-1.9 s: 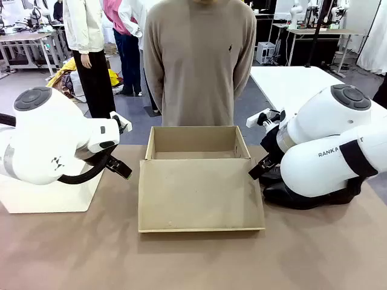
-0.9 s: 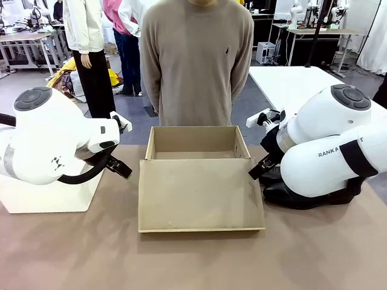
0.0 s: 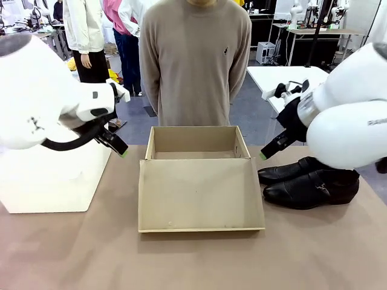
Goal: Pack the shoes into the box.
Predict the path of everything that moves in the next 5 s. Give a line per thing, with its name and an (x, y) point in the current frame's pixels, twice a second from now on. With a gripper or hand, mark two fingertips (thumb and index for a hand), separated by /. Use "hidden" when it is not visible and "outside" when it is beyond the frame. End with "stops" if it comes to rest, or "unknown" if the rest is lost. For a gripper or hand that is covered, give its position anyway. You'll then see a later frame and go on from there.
white tissue paper: (57, 151) (57, 151) (57, 151) (57, 151) (57, 151) (57, 151) (57, 151) (57, 151) (70, 138) (83, 125) (111, 115)
hand on the left: outside outside outside outside outside outside outside (98, 134)/(81, 146) (104, 115)/(90, 122) (109, 96)/(99, 98) (128, 81)/(122, 82)
robot's left gripper: (123, 155)/(103, 141) (115, 137)/(94, 121) (114, 123)/(98, 103) (110, 111)/(99, 91) (110, 108)/(99, 89) stops
robot's right gripper: (283, 145)/(262, 157) (297, 134)/(276, 148) (299, 117)/(282, 134) (298, 102)/(287, 121) (299, 98)/(289, 118) (298, 98)/(289, 119) (298, 98)/(289, 119) (310, 94)/(302, 115) (323, 98)/(324, 119) (330, 105)/(332, 125) (328, 107)/(330, 126)

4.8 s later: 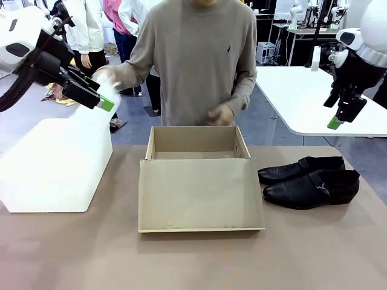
white tissue paper: (91, 118) (142, 110) (170, 116) (178, 103) (186, 128) (192, 149) (198, 167) (197, 171) (200, 175) (200, 178) (199, 180)
hand on the left: (112, 84)/(105, 83) (151, 77)/(147, 80) (189, 65)/(190, 75) (194, 57)/(197, 62) (202, 90)/(205, 92) (207, 132)/(205, 144) (211, 175)/(203, 199) (236, 172)/(235, 193) (226, 150)/(224, 166) (198, 141)/(190, 155) (181, 151)/(179, 166)
hand on the right: (209, 115)/(209, 123) (207, 101)/(204, 108) (207, 95)/(203, 100) (229, 118)/(225, 125) (241, 140)/(243, 155) (218, 141)/(224, 158) (187, 137)/(195, 154) (180, 146)/(189, 156) (201, 148)/(207, 158) (219, 148)/(224, 158) (219, 138)/(220, 147)
robot's right gripper: (327, 109)/(330, 128) (329, 106)/(331, 126) (327, 109)/(331, 128) (327, 114)/(335, 131) (325, 124)/(332, 139) (324, 126)/(331, 141) (323, 128)/(330, 143) (322, 140)/(329, 154) (319, 146)/(326, 159) (317, 149)/(324, 162) (316, 153)/(323, 166)

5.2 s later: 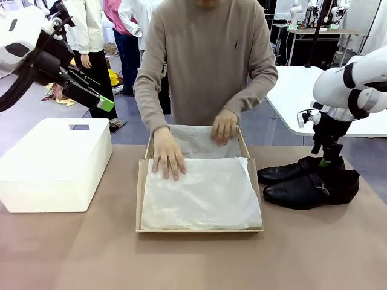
black leather shoe: (304, 170) (304, 170) (304, 170) (304, 168) (304, 159) (304, 147) (299, 136) (294, 124) (288, 116) (286, 117) (278, 118)
hand on the left: (181, 159)/(184, 173) (190, 119)/(184, 133) (175, 131)/(175, 139) (173, 125)/(172, 135) (172, 102)/(170, 113) (169, 108)/(167, 115) outside outside outside outside outside
hand on the right: (215, 130)/(213, 140) (208, 129)/(211, 137) (215, 131)/(213, 140) (215, 125)/(213, 131) (228, 111)/(231, 115) (244, 138)/(249, 143) outside outside outside outside outside
robot's right gripper: (315, 155)/(321, 168) (314, 159)/(319, 170) (316, 166)/(318, 170) (317, 168)/(317, 169) (319, 158)/(319, 158) (327, 148)/(327, 149) (334, 136)/(334, 136) (323, 120)/(323, 121) (304, 112)/(305, 113) (304, 113)/(304, 114) (297, 114)/(298, 115)

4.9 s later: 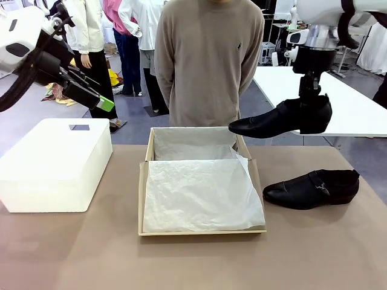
black leather shoe: (284, 118) (252, 117) (222, 121) (212, 131) (203, 139) (201, 143) (200, 148) (201, 159) stops
robot's right gripper: (302, 114)/(302, 115) (272, 113)/(272, 114) (241, 118)/(241, 118) (228, 128)/(228, 129) (222, 135)/(221, 135) (217, 137)/(217, 138) (217, 144)/(217, 144) (218, 145)/(218, 147) (221, 131)/(219, 138) (225, 121)/(223, 130) (225, 123)/(223, 132)

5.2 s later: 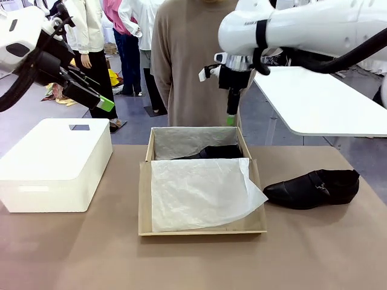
black leather shoe: (201, 159) (201, 159) (201, 159) (201, 159) (202, 155) (201, 148) (195, 148) stops
white tissue paper: (202, 180) (202, 180) (202, 180) (202, 180) (202, 180) (202, 180) (202, 180) (202, 180) (202, 180) (202, 176) (202, 170)
hand on the left: outside outside outside outside outside (182, 117)/(181, 123) (183, 141)/(187, 150) (185, 139)/(187, 152) (174, 116)/(168, 123) (166, 112)/(160, 117) (160, 114)/(157, 119)
hand on the right: outside outside (246, 143)/(252, 149) (221, 141)/(220, 149) (212, 144)/(210, 152) (206, 138)/(207, 144) (204, 152)/(213, 158) (205, 157)/(215, 160) (216, 121)/(221, 126) (226, 112)/(228, 117) (235, 114)/(234, 118)
robot's right gripper: (229, 116)/(227, 126) (261, 105)/(262, 118) (294, 118)/(298, 133) (299, 125)/(302, 139) (299, 124)/(302, 139) (306, 126)/(309, 140) (324, 139)/(329, 155) (331, 148)/(336, 164) (331, 149)/(336, 165) (331, 150)/(336, 165) (332, 158)/(337, 173)

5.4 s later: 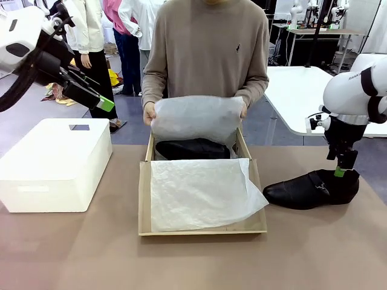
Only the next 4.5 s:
black leather shoe: (313, 190) (313, 190) (313, 190) (313, 190) (312, 188) (313, 186) (318, 175) (325, 158) (324, 154) (323, 150)
white tissue paper: (201, 166) (202, 184) stops
hand on the left: (155, 115)/(154, 120) (166, 130)/(171, 141) (185, 146)/(181, 159) (184, 143)/(178, 158) (190, 121)/(186, 130) (190, 111)/(188, 118) (178, 126)/(175, 131) outside outside outside
hand on the right: (242, 115)/(239, 118) (218, 133)/(218, 145) (204, 145)/(213, 158) (207, 152)/(218, 161) (232, 146)/(238, 153) (247, 146)/(252, 150) outside outside outside outside
robot's right gripper: (331, 161)/(337, 176) (328, 163)/(335, 178) (323, 163)/(329, 179) (322, 166)/(328, 182) (322, 175)/(326, 184) (326, 181)/(326, 182) (335, 170)/(335, 171) (343, 155)/(343, 155) stops

